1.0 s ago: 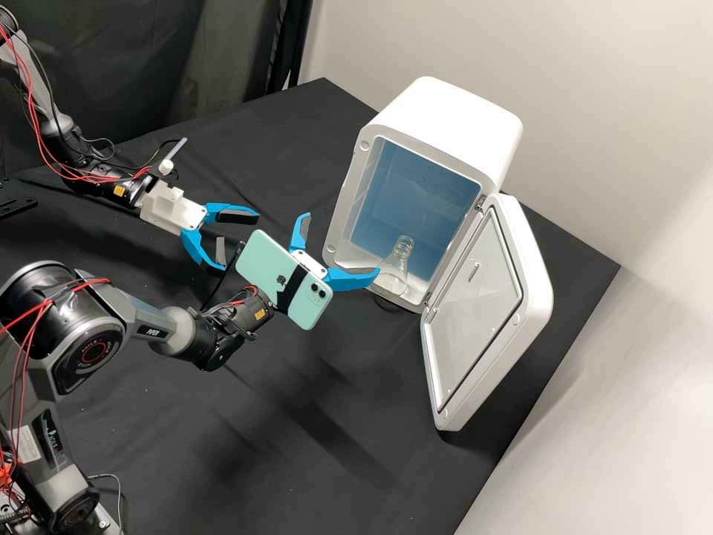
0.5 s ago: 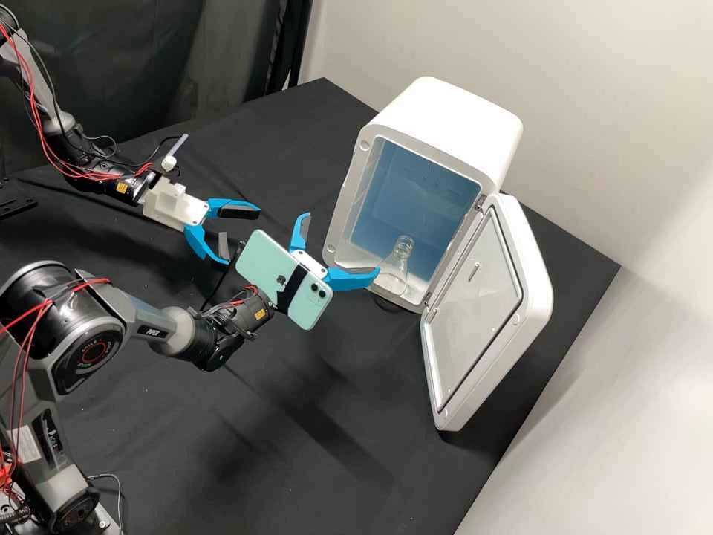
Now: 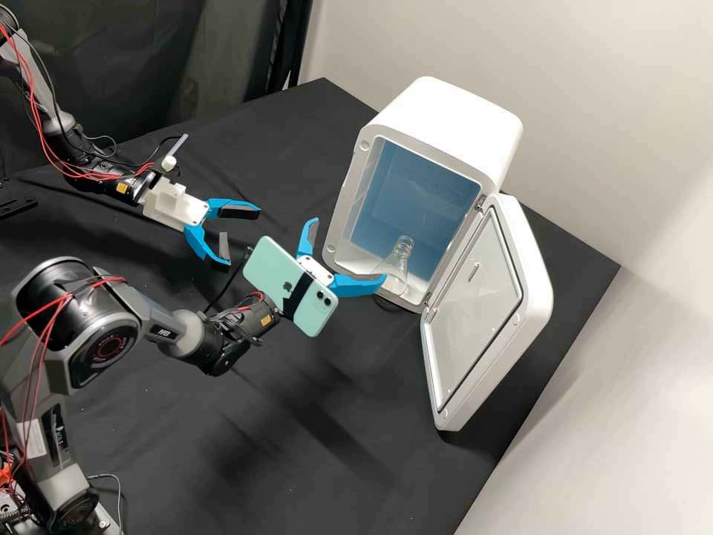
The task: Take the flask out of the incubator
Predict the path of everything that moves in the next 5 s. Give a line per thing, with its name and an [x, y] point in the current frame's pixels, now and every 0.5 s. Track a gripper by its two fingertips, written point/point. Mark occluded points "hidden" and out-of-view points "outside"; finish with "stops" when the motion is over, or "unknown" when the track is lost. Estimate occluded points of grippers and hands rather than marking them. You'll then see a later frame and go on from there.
right gripper: [328, 241]/[391, 299] [328, 241]/[391, 299] [336, 251]/[397, 309] [352, 250]/[411, 308] [362, 252]/[421, 308] [368, 250]/[426, 306] [368, 241]/[428, 296] [371, 234]/[431, 285] [375, 235]/[434, 283] [377, 236]/[435, 284] [369, 223]/[426, 266]

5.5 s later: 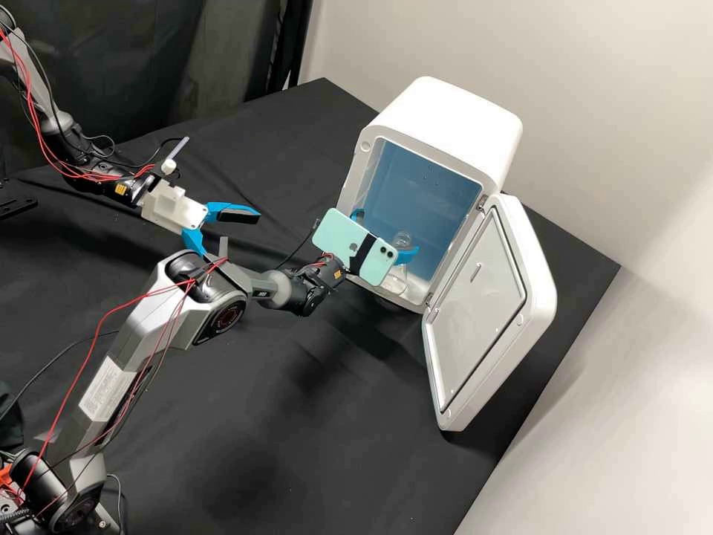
right gripper: [362, 211]/[418, 249] [363, 219]/[419, 260] [365, 223]/[422, 265] [368, 224]/[425, 266] [367, 226]/[425, 268] [366, 227]/[420, 267] [372, 229]/[415, 262] [377, 233]/[412, 257] stops

